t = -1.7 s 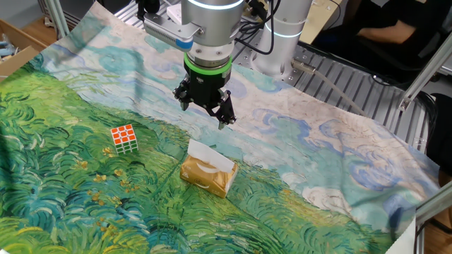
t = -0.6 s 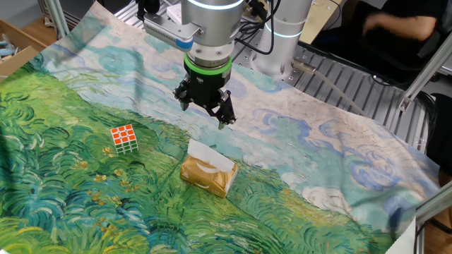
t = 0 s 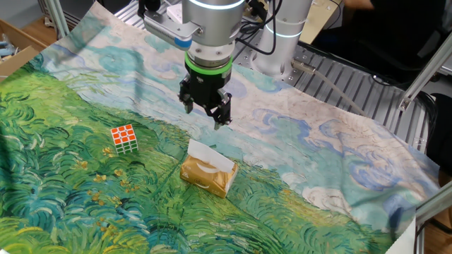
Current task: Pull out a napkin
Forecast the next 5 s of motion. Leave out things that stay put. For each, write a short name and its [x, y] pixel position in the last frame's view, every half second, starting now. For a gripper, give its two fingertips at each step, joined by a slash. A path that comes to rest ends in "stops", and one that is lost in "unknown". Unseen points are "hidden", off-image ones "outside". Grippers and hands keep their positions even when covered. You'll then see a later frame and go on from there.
gripper: [221, 127]/[187, 108] [211, 126]/[197, 114] [205, 121]/[203, 119] [204, 120]/[204, 120] [205, 120]/[205, 120] [210, 119]/[210, 119] [213, 120]/[213, 120] [226, 124]/[226, 124] [227, 127]/[227, 127] [223, 131]/[223, 131] [216, 133]/[216, 133]

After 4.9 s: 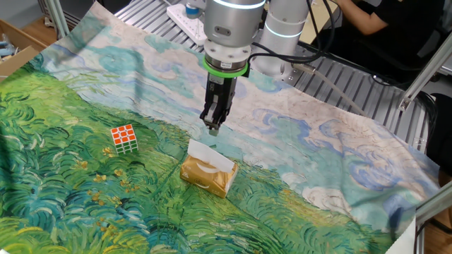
gripper: [215, 133]/[215, 133] [215, 136]/[215, 136] [214, 140]/[214, 140] [213, 143]/[213, 143] [211, 143]/[211, 143] [211, 144]/[211, 144] [210, 148]/[212, 144] [206, 153]/[215, 140] [201, 155]/[214, 134] [201, 160]/[214, 140] [201, 159]/[213, 139]

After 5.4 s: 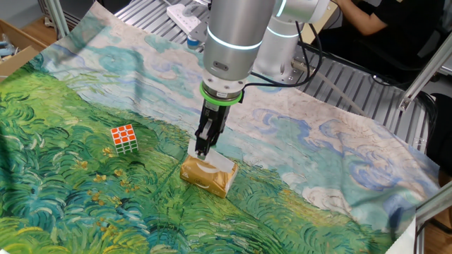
white paper napkin: [210, 157] [210, 157] [212, 156] [213, 153] [212, 145] [215, 135] [217, 125] [220, 116] [220, 115] [219, 116] [216, 140]
gripper: [203, 158]/[211, 143] [205, 154]/[209, 147] [207, 151]/[207, 151] [208, 146]/[208, 146] [208, 136]/[208, 136] [211, 120]/[211, 120] [212, 107]/[212, 107] [211, 97]/[211, 97] stops

